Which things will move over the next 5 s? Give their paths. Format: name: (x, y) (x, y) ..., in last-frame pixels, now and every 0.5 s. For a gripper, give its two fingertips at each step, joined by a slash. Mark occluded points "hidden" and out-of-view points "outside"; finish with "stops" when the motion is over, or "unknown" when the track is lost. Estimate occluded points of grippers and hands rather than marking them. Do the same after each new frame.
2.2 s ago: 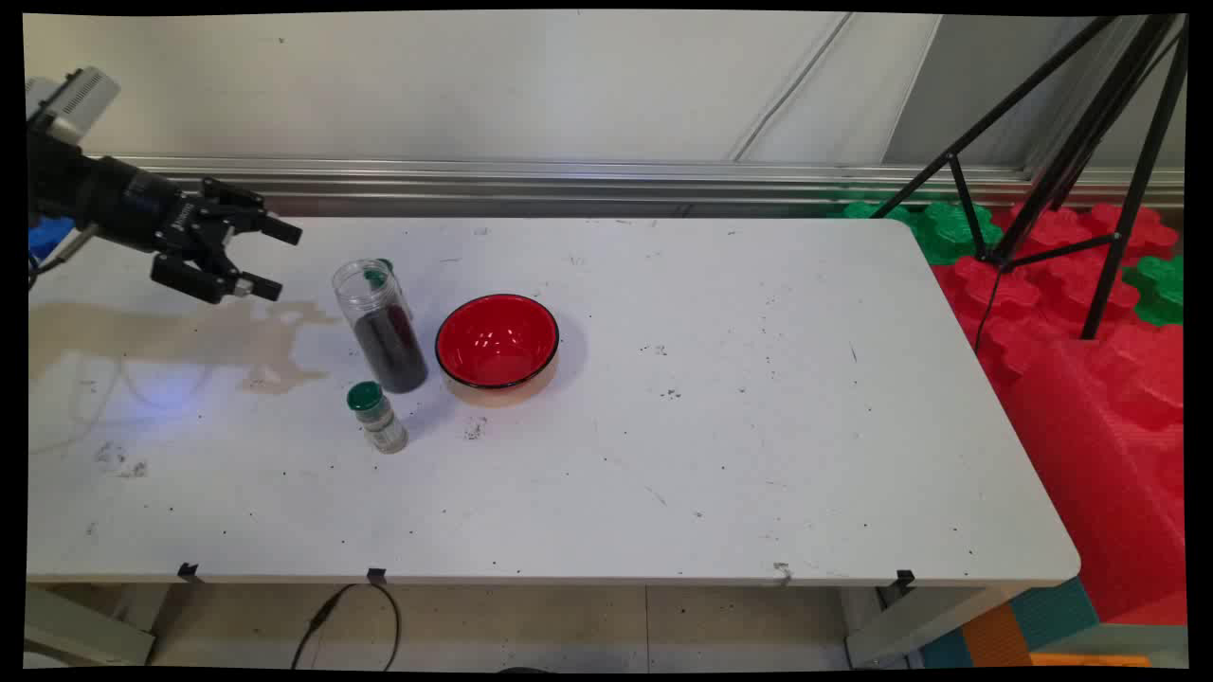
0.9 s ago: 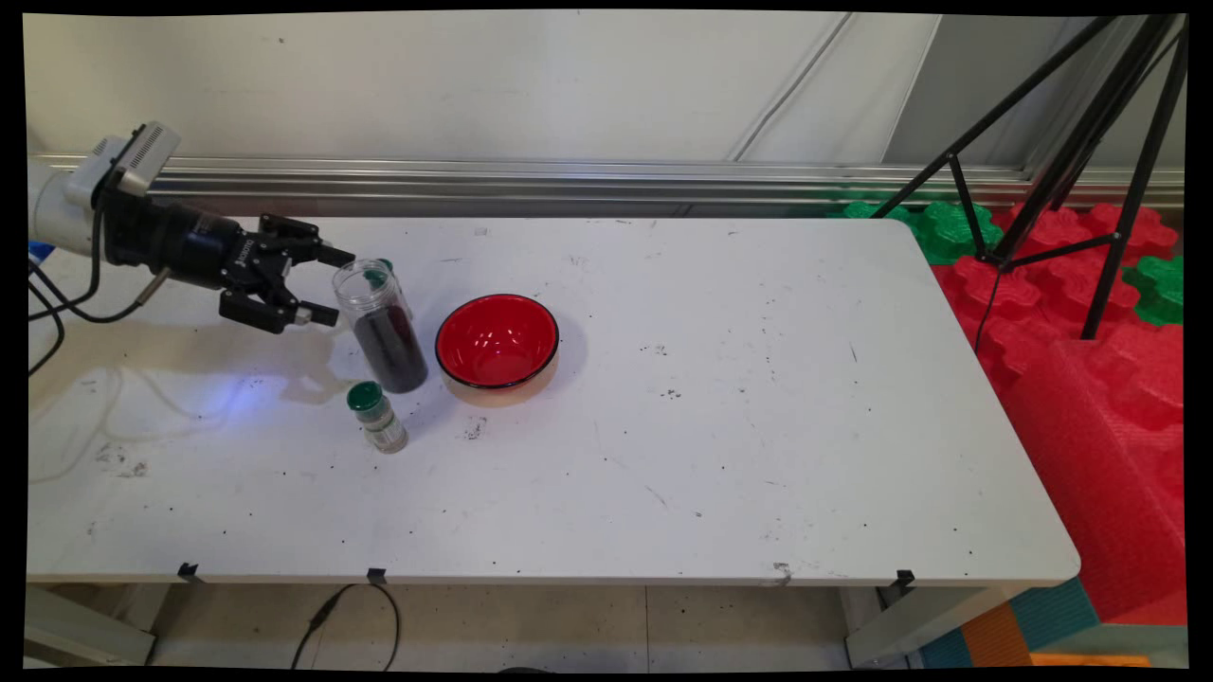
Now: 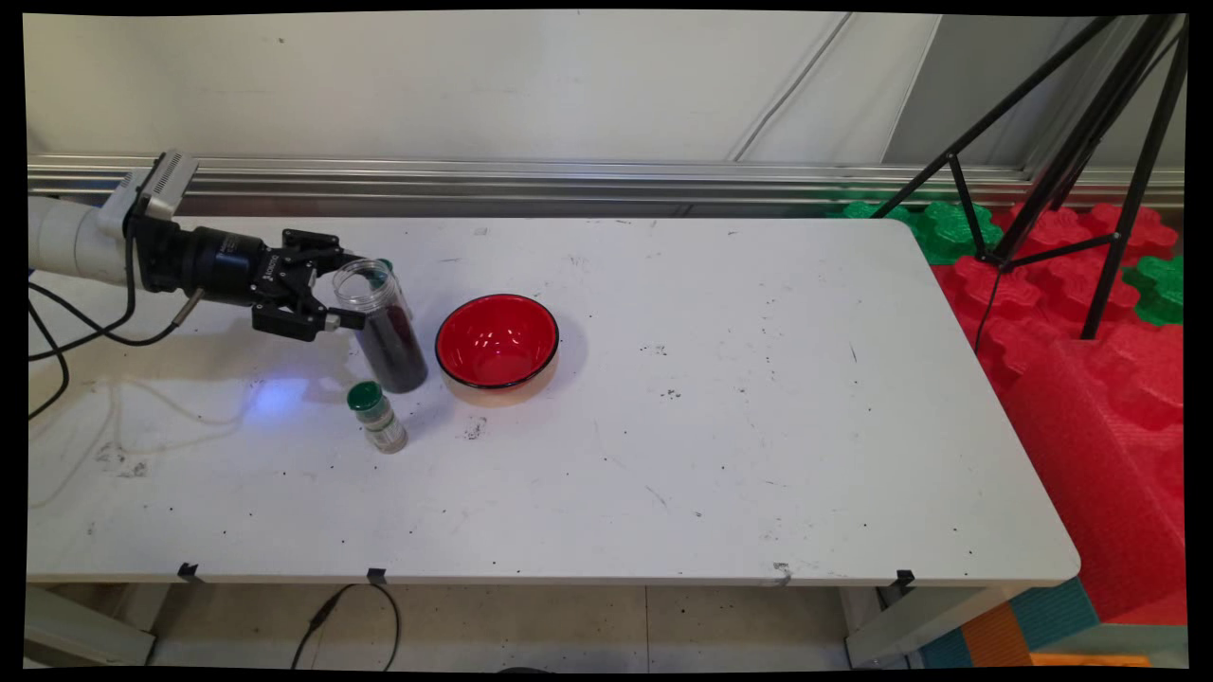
clear jar of dark grains: (381, 326) (381, 326) (381, 326) (381, 326) (381, 326) (377, 321) (369, 312) (350, 291) (334, 261) (319, 219) (325, 164)
black two-finger gripper: (364, 322)/(375, 267) (367, 325)/(377, 270) (370, 328)/(379, 273) (375, 333)/(383, 278) (381, 337)/(387, 284) (381, 327)/(386, 284) (376, 313)/(380, 277) (354, 292)/(361, 256) (329, 263)/(340, 225) (314, 217)/(329, 181) (318, 159)/(332, 126)

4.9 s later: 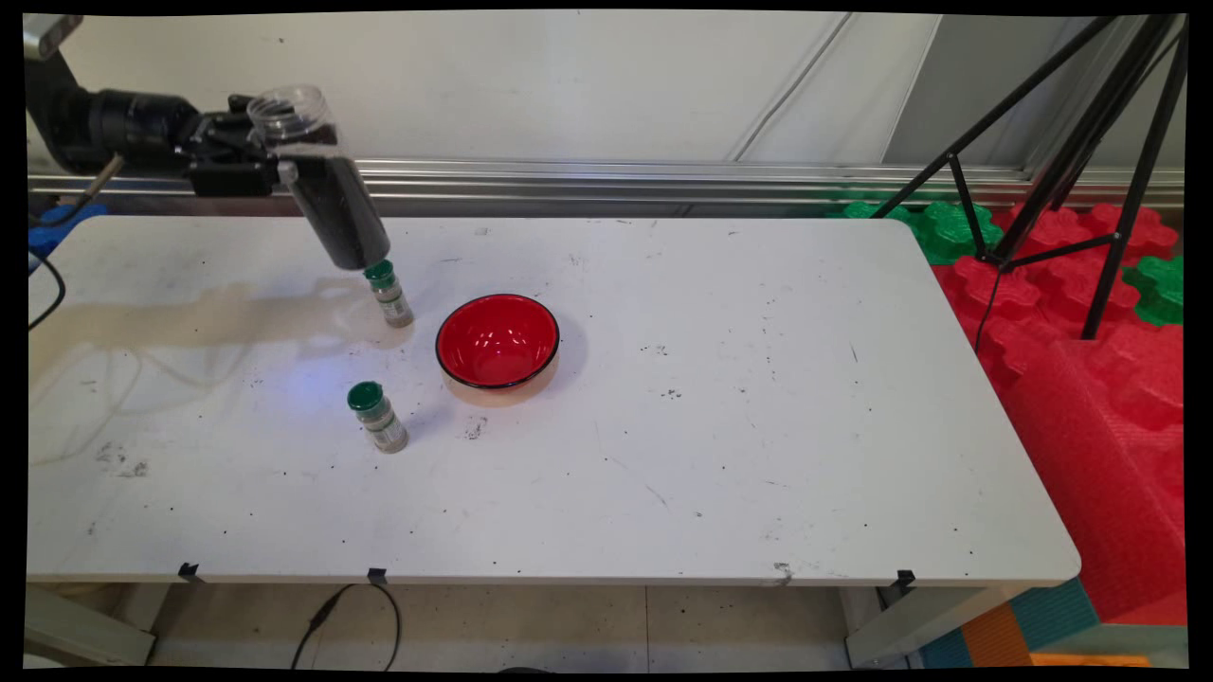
clear jar of dark grains: (320, 176) (338, 130) (372, 91) (415, 74) (452, 74) (476, 87) (484, 106) (486, 129) (487, 152) (485, 166) (487, 180)
black two-finger gripper: (313, 172)/(328, 138) (333, 124)/(345, 92) (375, 83)/(381, 51) (428, 69)/(424, 36) (469, 75)/(459, 40) (492, 91)/(483, 52) (498, 117)/(490, 72) (499, 146)/(494, 97) (500, 174)/(497, 119) (500, 192)/(498, 134) (500, 207)/(502, 150)

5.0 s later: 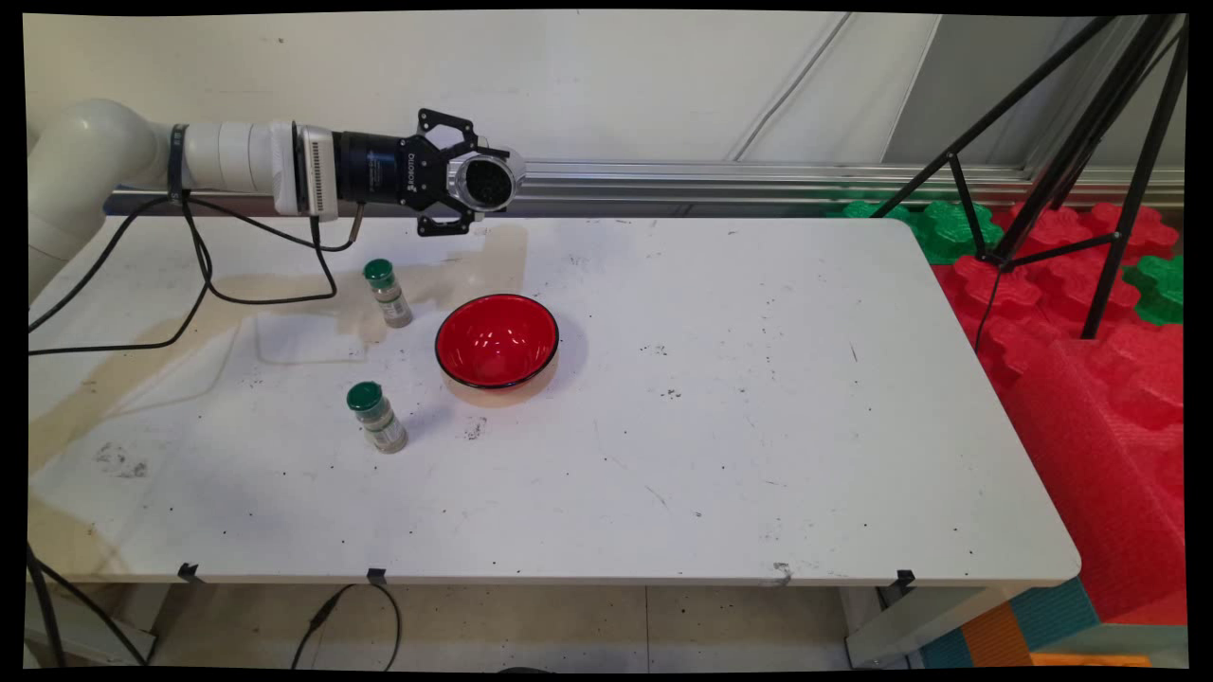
black two-finger gripper: (500, 207)/(502, 150) (499, 215)/(502, 162) (497, 220)/(501, 169) (495, 223)/(500, 174) (493, 225)/(499, 179) (491, 227)/(497, 183) stops

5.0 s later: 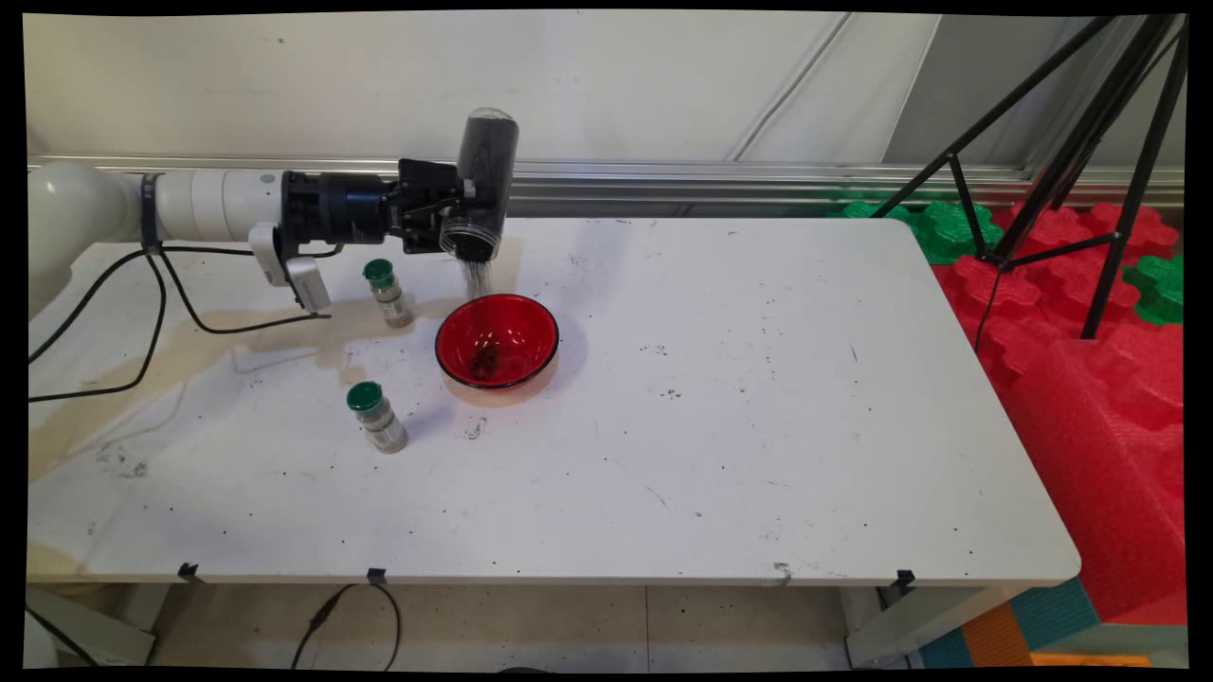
black two-finger gripper: (483, 222)/(489, 188) (482, 222)/(487, 189) (481, 222)/(487, 189) (481, 222)/(487, 189) (481, 222)/(487, 189) (480, 222)/(486, 189) (480, 222)/(485, 189) (477, 224)/(483, 189) (473, 228)/(479, 187) (468, 230)/(473, 185) (459, 218)/(465, 168)

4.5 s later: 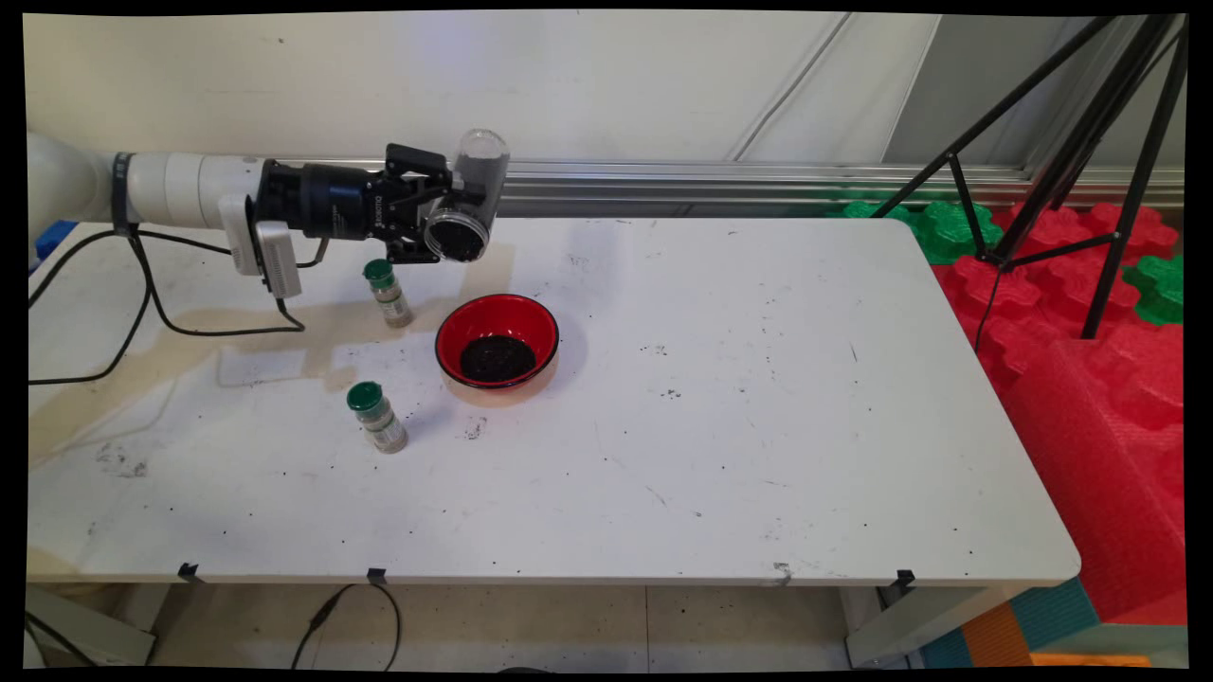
clear jar of dark grains: (468, 195) (458, 190) (448, 184) (436, 173) (419, 156) (397, 146) (373, 161) (358, 200) (352, 247) (351, 283) (355, 310)
black two-finger gripper: (468, 231)/(474, 186) (459, 218)/(465, 169) (451, 206)/(456, 153) (446, 190)/(444, 138) (433, 162)/(426, 119) (407, 137)/(410, 102) (378, 147)/(389, 117) (362, 188)/(374, 158) (354, 238)/(364, 207) (357, 279)/(365, 245) (362, 307)/(369, 272)

